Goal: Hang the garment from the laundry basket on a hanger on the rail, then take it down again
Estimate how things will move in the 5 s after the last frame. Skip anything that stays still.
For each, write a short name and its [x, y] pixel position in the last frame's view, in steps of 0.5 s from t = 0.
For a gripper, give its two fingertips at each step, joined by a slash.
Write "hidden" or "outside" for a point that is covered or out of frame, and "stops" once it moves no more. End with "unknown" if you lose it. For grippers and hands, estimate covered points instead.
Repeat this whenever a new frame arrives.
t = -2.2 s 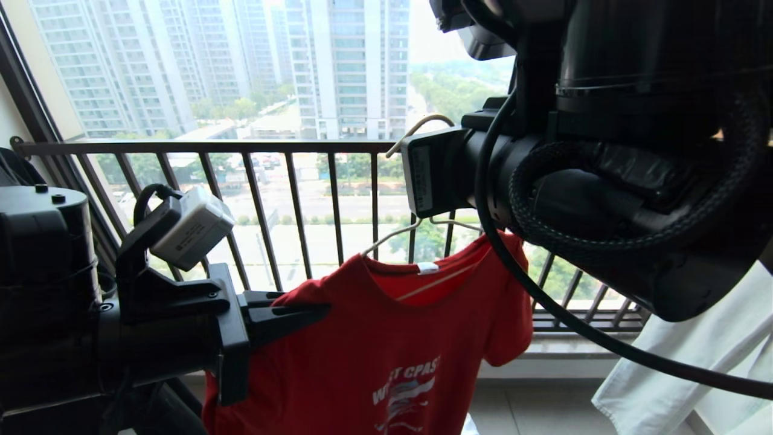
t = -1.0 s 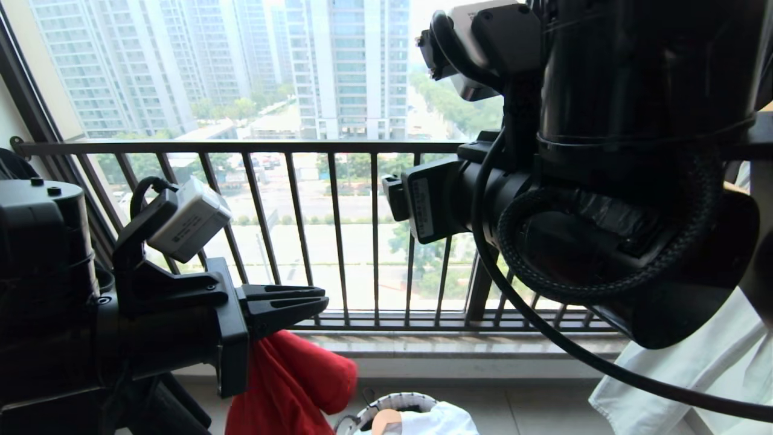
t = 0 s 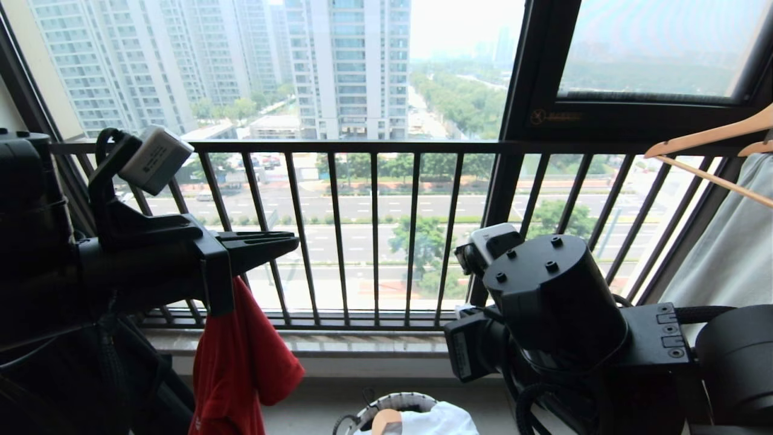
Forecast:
red printed T-shirt: [239, 365] [276, 348] [286, 347] [233, 344] [280, 341] [250, 336] [240, 336] [238, 336] [236, 335] [235, 335] [241, 334]
thin wire hanger: hidden hidden hidden [271, 387] [321, 367] [294, 361] [285, 361] [282, 357] [279, 351] [275, 346] [280, 342]
robot's left gripper: [290, 236]/[295, 238] [276, 201]/[280, 203] [263, 186]/[267, 186] [259, 177]/[264, 177] [256, 174]/[261, 174] [243, 161]/[249, 161] [239, 157]/[245, 157] stops
robot's right gripper: [462, 310]/[464, 310] [449, 373]/[450, 372] [436, 416]/[437, 416] outside outside/[402, 411] [359, 430]/[403, 373] [347, 417]/[391, 361] [336, 383]/[383, 336] [352, 361]/[396, 319] [352, 362]/[397, 318] [345, 358]/[391, 315]

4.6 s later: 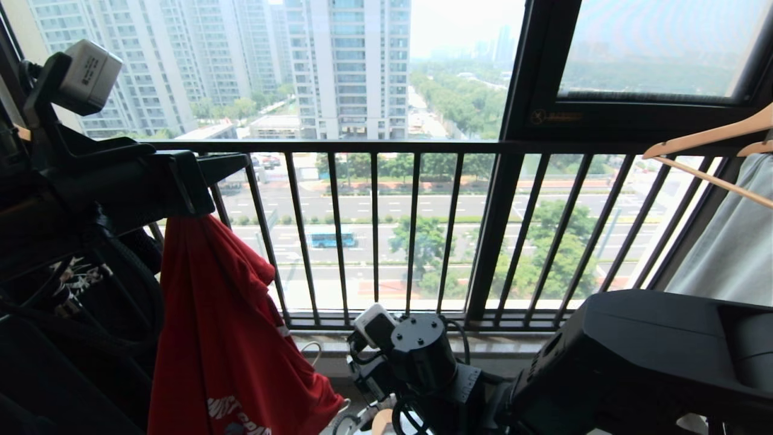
red printed T-shirt: [234, 335] [243, 334] [251, 334] [234, 336] [242, 335] [256, 334] [248, 334] stops
thin wire hanger: [274, 344] [281, 341] [287, 338] [275, 355] [279, 358] [290, 366] [282, 372] [277, 367] [277, 358] [278, 350] [282, 347]
robot's right gripper: [350, 359]/[395, 316] [345, 357]/[390, 315] [339, 347]/[385, 308] [323, 362]/[369, 319] [329, 362]/[377, 317] [337, 360]/[386, 313] [338, 392]/[387, 335] outside/[373, 366] [328, 388]/[375, 332] [344, 367]/[388, 319] [330, 380]/[375, 328]

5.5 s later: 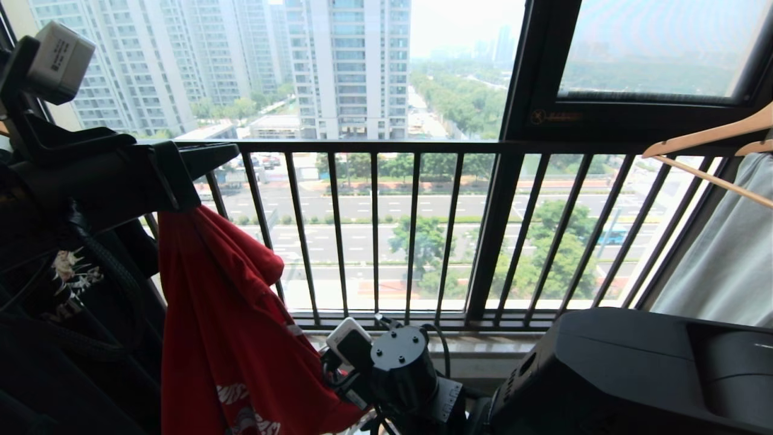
red printed T-shirt: [246, 332] [238, 333] [236, 332] [238, 330] [241, 334] [242, 341] [268, 356] [275, 364] [283, 366] [297, 371] [311, 375]
thin wire hanger: [286, 343] [278, 352] [277, 351] [281, 345] [284, 342] [286, 340] [304, 330] [316, 325] [326, 326] [342, 328] [356, 328]
robot's left gripper: [226, 146]/[231, 146] [226, 145]/[231, 145] [224, 144]/[230, 144] [223, 143]/[229, 143] [224, 147]/[230, 147] [237, 168]/[242, 169] [252, 204]/[257, 206] [265, 223]/[270, 225] [269, 226]/[273, 228] [264, 217]/[273, 221] [233, 203]/[273, 216]
robot's right gripper: [331, 366]/[375, 317] [322, 366]/[366, 318] [319, 374]/[362, 324] [327, 352]/[344, 333] [337, 334]/[339, 332] [342, 310]/[344, 308] [356, 283]/[358, 281] [364, 268]/[366, 266] [371, 257]/[373, 255] [375, 252]/[377, 250] [377, 253]/[379, 251]

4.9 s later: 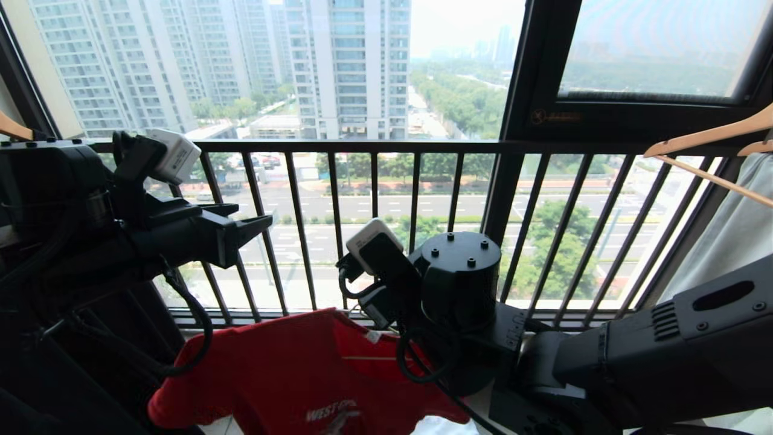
red printed T-shirt: [309, 377] [320, 371] [334, 367] [341, 363] [351, 363] [348, 359] [345, 353] [337, 351] [325, 351] stops
thin wire hanger: [356, 330] [359, 324] [371, 313] [379, 303] [386, 300] [385, 292] [380, 282] [375, 279] [369, 279] [368, 272] [369, 272]
robot's left gripper: [237, 205]/[271, 216] [230, 200]/[268, 212] [244, 200]/[246, 201] [256, 245]/[258, 246] [235, 239]/[252, 249] [242, 268]/[259, 308] [260, 280]/[277, 327] [255, 257]/[276, 309] [270, 261]/[289, 314] [285, 271]/[304, 319] [291, 285]/[301, 312]
robot's right gripper: [376, 253]/[378, 252] [390, 247]/[392, 246] [397, 244]/[399, 243] [410, 228]/[412, 226] [417, 231]/[419, 229] [415, 222]/[417, 220] [415, 211]/[417, 209] [412, 210]/[414, 208] [407, 201]/[409, 199] [408, 191]/[410, 189] [409, 190]/[411, 188]

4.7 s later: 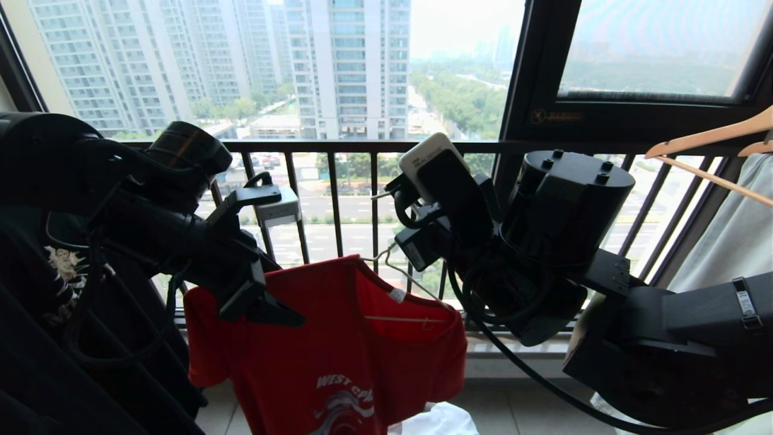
red printed T-shirt: [326, 347] [324, 347] [318, 347] [315, 343] [312, 338] [313, 334] [316, 333] [305, 331] [294, 329] [315, 317] [322, 316]
thin wire hanger: [370, 272] [369, 272] [364, 272] [362, 266] [361, 253] [359, 242] [355, 236] [344, 229] [332, 222] [337, 198] [343, 195]
robot's left gripper: [288, 275]/[305, 319] [295, 297]/[296, 300] [294, 294]/[295, 298] [294, 289]/[296, 293] [294, 273]/[296, 276] [287, 282]/[289, 286] [294, 286]/[296, 289] [280, 288]/[282, 292] [261, 287]/[263, 290] [272, 259]/[274, 262] [285, 271]/[287, 274]
robot's right gripper: [408, 190]/[411, 188] [411, 191]/[414, 190] [415, 196]/[418, 194] [397, 210]/[437, 181] [440, 220]/[480, 194] [503, 229]/[505, 229] [508, 238]/[509, 238] [525, 207]/[526, 207] [531, 231]/[532, 231] [486, 255]/[487, 255] [458, 242]/[493, 243]

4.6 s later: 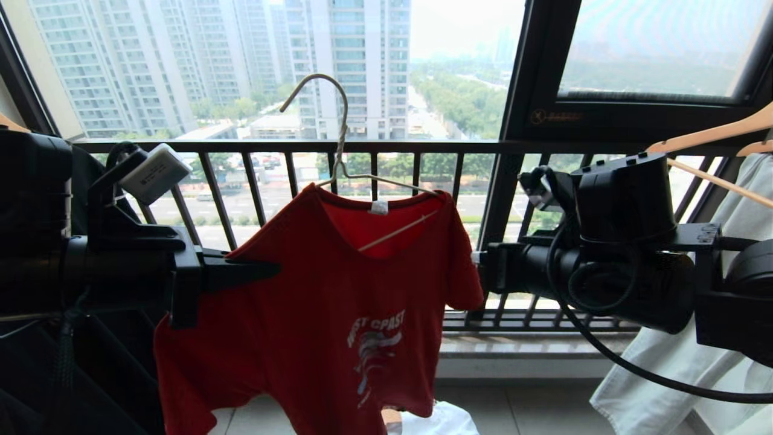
red printed T-shirt: [319, 314] [322, 316] [326, 318] [324, 317] [322, 317] [327, 317] [334, 328] [345, 334] [338, 324] [335, 319] [337, 317]
thin wire hanger: [338, 193] [344, 195] [349, 197] [347, 194] [347, 192] [347, 194] [368, 217] [379, 232] [371, 213] [367, 203] [365, 193]
robot's left gripper: [273, 261]/[275, 263] [285, 271]/[287, 274] [284, 270]/[286, 273] [282, 269]/[284, 272] [281, 268]/[284, 271] [281, 269]/[283, 273] [302, 289]/[304, 293] [311, 296]/[313, 300] [308, 277]/[311, 280] [305, 273]/[308, 276] [300, 267]/[303, 270]
robot's right gripper: [477, 256]/[482, 256] [454, 237]/[494, 240] [445, 222]/[500, 227] [446, 216]/[508, 223] [465, 214]/[499, 219] [484, 213]/[486, 214] [488, 209]/[489, 209] [493, 202]/[494, 202] [491, 221]/[505, 222] [472, 218]/[519, 223] [458, 211]/[516, 220]

